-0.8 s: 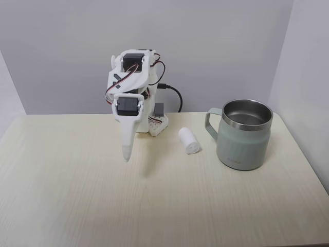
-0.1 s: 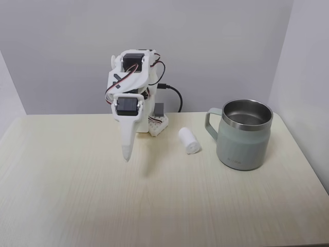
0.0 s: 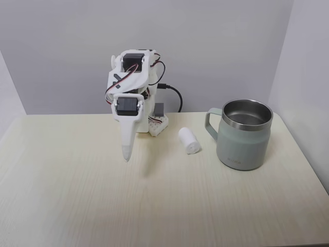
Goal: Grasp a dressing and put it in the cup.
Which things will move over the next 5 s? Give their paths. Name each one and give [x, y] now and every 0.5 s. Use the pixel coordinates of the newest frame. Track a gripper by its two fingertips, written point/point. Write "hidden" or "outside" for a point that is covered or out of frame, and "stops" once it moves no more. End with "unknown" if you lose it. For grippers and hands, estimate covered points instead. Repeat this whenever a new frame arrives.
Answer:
white rolled gauze dressing: [189, 140] [189, 140] [189, 140] [189, 140] [189, 140] [189, 140] [188, 141] [184, 142] [181, 130] [187, 106] [214, 89]
white robot gripper: [127, 159]/[126, 161] [138, 138]/[137, 140] [155, 124]/[175, 121] [168, 115]/[198, 109] [172, 118]/[199, 111] [173, 129]/[199, 122] [172, 143]/[196, 135] [173, 148]/[192, 142] [173, 136]/[188, 130] [179, 114]/[194, 108] [206, 98]/[222, 92]

